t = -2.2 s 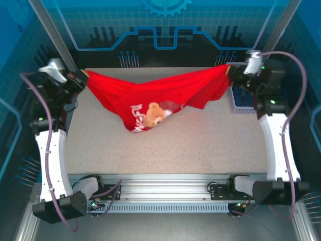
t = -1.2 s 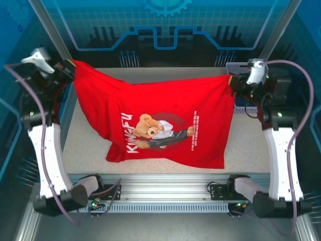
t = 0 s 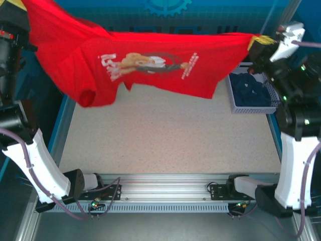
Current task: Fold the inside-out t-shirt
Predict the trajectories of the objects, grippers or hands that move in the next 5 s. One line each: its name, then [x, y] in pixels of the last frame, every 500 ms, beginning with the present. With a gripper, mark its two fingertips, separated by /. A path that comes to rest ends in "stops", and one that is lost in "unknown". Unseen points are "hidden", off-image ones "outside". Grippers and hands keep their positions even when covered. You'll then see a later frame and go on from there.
red t-shirt with teddy bear print: [125, 58] [149, 96] [159, 102] [149, 115] [150, 115] [152, 113] [157, 107] stops
robot's left gripper: outside outside [106, 39]/[113, 37] [108, 66]/[116, 59] [123, 123]/[132, 116] [131, 120]/[141, 114] [137, 107]/[147, 101] [115, 130]/[126, 123] [114, 144]/[125, 137] [122, 153]/[129, 149] [126, 162]/[134, 160]
robot's right gripper: [254, 38]/[255, 38] [250, 31]/[250, 31] [210, 43]/[216, 43] [193, 91]/[202, 89] [189, 122]/[197, 123] [204, 113]/[210, 115] [197, 104]/[204, 105] [145, 146]/[152, 142] [141, 149]/[146, 146] [144, 145]/[145, 145] [146, 140]/[146, 140]

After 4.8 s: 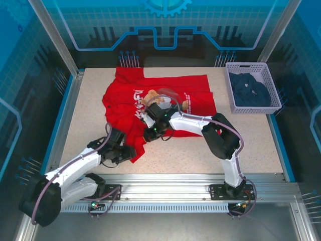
red t-shirt with teddy bear print: [157, 107] [157, 107] [157, 107] [157, 107] [157, 107] [157, 107] [157, 107] [157, 108] [151, 98] [141, 101] [160, 119]
robot's left gripper: [126, 158]/[133, 155] [127, 161]/[134, 160] [129, 161]/[132, 161] [132, 154]/[132, 154] [123, 144]/[123, 144] [123, 144]/[124, 144] [123, 144]/[123, 144] [120, 141]/[120, 141] [105, 119]/[105, 118] [41, 79]/[41, 79] [55, 17]/[55, 17]
robot's right gripper: [146, 140]/[146, 140] [147, 141]/[147, 141] [148, 140]/[148, 140] [150, 141]/[150, 141] [180, 128]/[189, 128] [214, 132]/[224, 135] [215, 135]/[220, 137] [218, 135]/[218, 135] [219, 117]/[219, 117] [268, 79]/[268, 80] [275, 62]/[275, 62]

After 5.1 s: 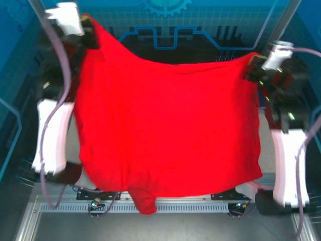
red t-shirt with teddy bear print: [166, 123] [156, 116] [146, 110] [143, 108] [152, 113] [155, 114] [161, 116] [164, 116] [164, 116] [162, 115] [162, 115]
robot's left gripper: [84, 18]/[85, 18] [119, 58]/[130, 56] [119, 87]/[131, 81] [121, 115]/[133, 109] [120, 124]/[132, 118] [113, 116]/[124, 108] [116, 109]/[126, 101] [116, 103]/[127, 95] [117, 97]/[128, 90] [116, 93]/[126, 85] [112, 89]/[122, 81]
robot's right gripper: [255, 57]/[256, 57] [203, 78]/[210, 78] [185, 99]/[192, 99] [202, 118]/[206, 119] [212, 130]/[218, 130] [199, 121]/[205, 121] [213, 122]/[217, 123] [205, 119]/[211, 120] [197, 121]/[203, 121] stops

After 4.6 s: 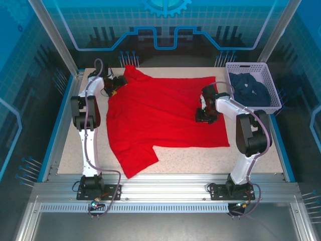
robot's left gripper: [116, 93]/[125, 85] [112, 88]/[122, 80] [124, 117]/[135, 111] [122, 165]/[133, 162] [120, 171]/[128, 169] [122, 172]/[126, 171] [125, 170]/[125, 170] [125, 168]/[126, 168] [127, 167]/[127, 167] [127, 165]/[127, 165] [124, 146]/[124, 146]
robot's right gripper: [198, 121]/[204, 121] [197, 120]/[204, 120] [187, 127]/[195, 126] [184, 125]/[192, 124] [185, 126]/[193, 125] [186, 126]/[194, 126] [192, 126]/[201, 126] [218, 138]/[227, 142] [221, 143]/[229, 147] [222, 144]/[224, 145] [222, 134]/[223, 134]

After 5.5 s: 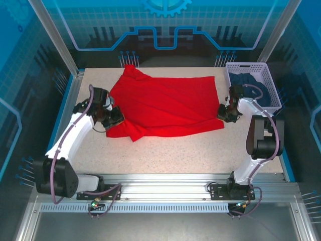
robot's left gripper: [123, 120]/[123, 120] [122, 107]/[122, 106] [122, 103]/[123, 103] [122, 102]/[123, 102] [122, 102]/[123, 102] [120, 101]/[120, 101] [121, 97]/[121, 97] [122, 98]/[122, 98] [123, 97]/[123, 97] [123, 96]/[123, 96] [118, 102]/[124, 97]
robot's right gripper: [219, 118]/[220, 119] [219, 115]/[220, 115] [220, 111]/[221, 112] [215, 113]/[221, 115] [217, 116]/[219, 116] [219, 114]/[219, 114] [220, 108]/[220, 108] [218, 106]/[219, 106] [217, 104]/[220, 104] [210, 102]/[216, 103] [202, 105]/[208, 106]

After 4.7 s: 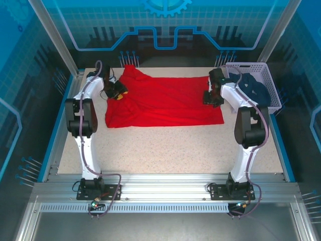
robot's left gripper: [122, 97]/[126, 93] [122, 108]/[129, 103] [133, 118]/[139, 113] [138, 109]/[139, 109] [141, 95]/[142, 94] [138, 95]/[145, 93] [125, 105]/[130, 102] [128, 99]/[132, 97] [127, 95]/[132, 92] [119, 98]/[124, 94] [119, 120]/[124, 115]
robot's right gripper: [206, 103]/[211, 103] [201, 106]/[207, 106] [201, 109]/[206, 109] [201, 109]/[206, 110] [201, 109]/[206, 110] [201, 111]/[206, 111] [196, 114]/[202, 114] [197, 114]/[203, 114] [197, 114]/[203, 114] [207, 112]/[213, 113] [211, 118]/[215, 119]

